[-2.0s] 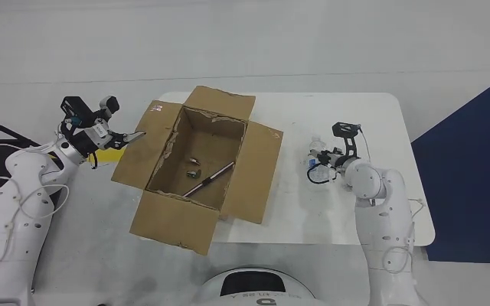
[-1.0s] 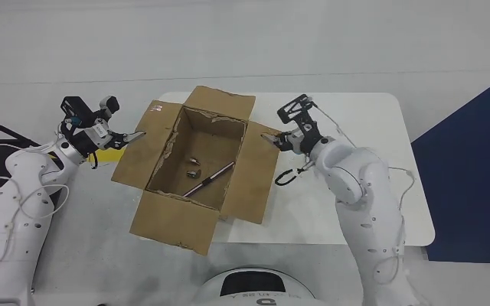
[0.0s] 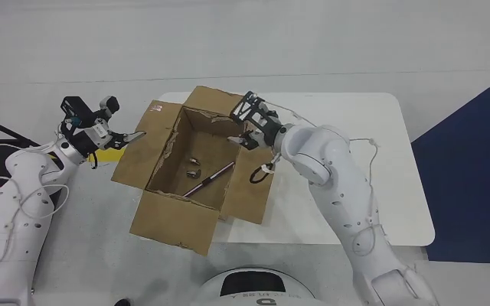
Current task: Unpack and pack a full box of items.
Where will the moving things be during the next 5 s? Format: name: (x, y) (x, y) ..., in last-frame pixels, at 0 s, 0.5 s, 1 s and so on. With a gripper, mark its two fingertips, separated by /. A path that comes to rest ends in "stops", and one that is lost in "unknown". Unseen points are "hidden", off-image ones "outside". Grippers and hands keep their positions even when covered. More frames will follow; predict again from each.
robot's right gripper: (227, 143)/(257, 104) (201, 174)/(212, 131) (205, 184)/(211, 141) (208, 195)/(204, 171) (194, 186)/(196, 162) (189, 187)/(191, 168) (191, 184)/(194, 167) (193, 186)/(196, 170) (194, 173)/(196, 168) (192, 181)/(197, 159) (199, 195)/(205, 158)

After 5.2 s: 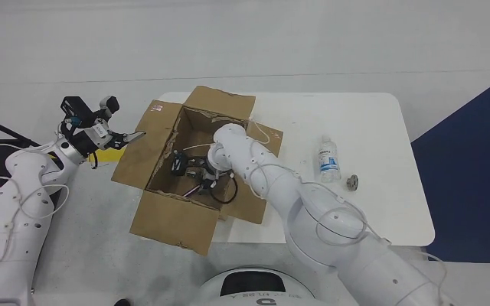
robot's right gripper: (200, 197)/(206, 167) (204, 196)/(208, 172) (208, 195)/(209, 182) (203, 184)/(203, 184) (199, 164)/(200, 164) (202, 165)/(207, 152) (202, 168)/(207, 156) (200, 171)/(208, 156) (207, 168)/(213, 157) (211, 160)/(211, 159) (196, 161)/(201, 150)

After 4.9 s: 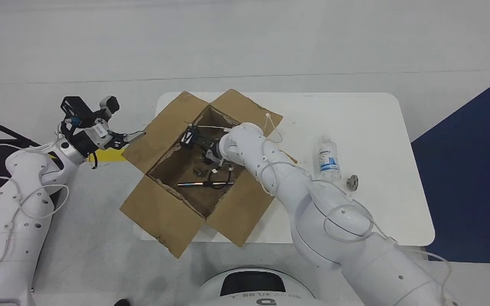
open cardboard box: (206, 168) (206, 168) (206, 168) (206, 168) (206, 168) (206, 168) (206, 168) (206, 168) (207, 168) (212, 171) (216, 173)
long metal rod: (205, 184) (205, 184) (205, 184) (205, 184) (205, 184) (205, 184) (205, 184) (205, 184) (205, 184) (209, 186) (214, 188)
brass fitting: (200, 172) (200, 172) (200, 172) (200, 172) (203, 171) (205, 167) (205, 163) (204, 164) (205, 166) (208, 169) (211, 172)
robot's left gripper: (113, 96)/(145, 134) (113, 96)/(145, 134) (113, 96)/(145, 134) (113, 96)/(145, 134) (113, 96)/(145, 134) (113, 96)/(145, 134) (113, 96)/(145, 134) (113, 96)/(145, 134) (130, 103)/(159, 138) (157, 120)/(177, 156) (161, 123)/(179, 160)
robot's right gripper: (200, 159)/(203, 152) (195, 167)/(201, 152) (194, 183)/(199, 165) (198, 184)/(203, 168) (200, 171)/(201, 171) (197, 166)/(197, 166) (192, 154)/(192, 153) (197, 153)/(198, 152) (199, 176)/(212, 140) (199, 179)/(213, 140) (200, 187)/(210, 151)

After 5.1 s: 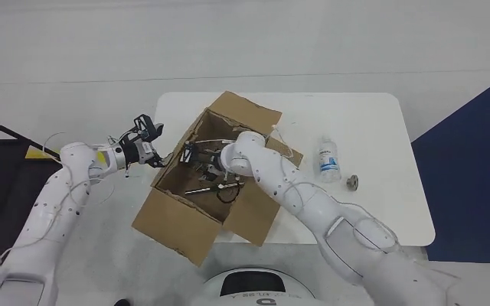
brass fitting: (211, 172) (212, 173) (213, 174) (213, 169) hidden hidden (237, 148) (256, 143) (336, 134) (342, 144) (347, 154)
robot's right gripper: (200, 185)/(209, 154) (206, 189)/(211, 161) (206, 186)/(209, 170) (206, 173)/(206, 171) (202, 165)/(203, 163) (200, 162)/(201, 160) (217, 151)/(218, 149) (239, 146)/(241, 144) (348, 139)/(349, 139) (356, 152)/(358, 153) (348, 158)/(354, 159)

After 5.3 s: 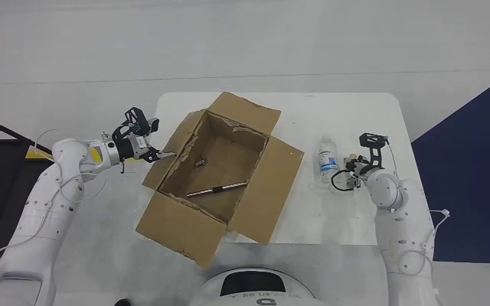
robot's right gripper: (341, 158)/(356, 160) (335, 141)/(355, 142) (306, 141)/(343, 134) (250, 157)/(286, 132) (213, 158)/(241, 124) (198, 174)/(215, 140) (196, 184)/(205, 155) (201, 180)/(207, 158) (202, 170)/(202, 169) (200, 184)/(202, 165) (199, 184)/(201, 169)

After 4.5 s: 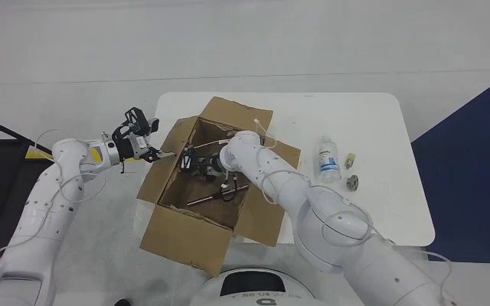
robot's right gripper: (200, 184)/(202, 165) (199, 184)/(201, 169) (199, 184)/(199, 184) (202, 191)/(203, 162) (200, 198)/(200, 171) (199, 188)/(200, 178) (201, 167)/(201, 166) (200, 176)/(202, 163) (202, 184)/(204, 168) (204, 183)/(206, 167) (204, 193)/(208, 156)

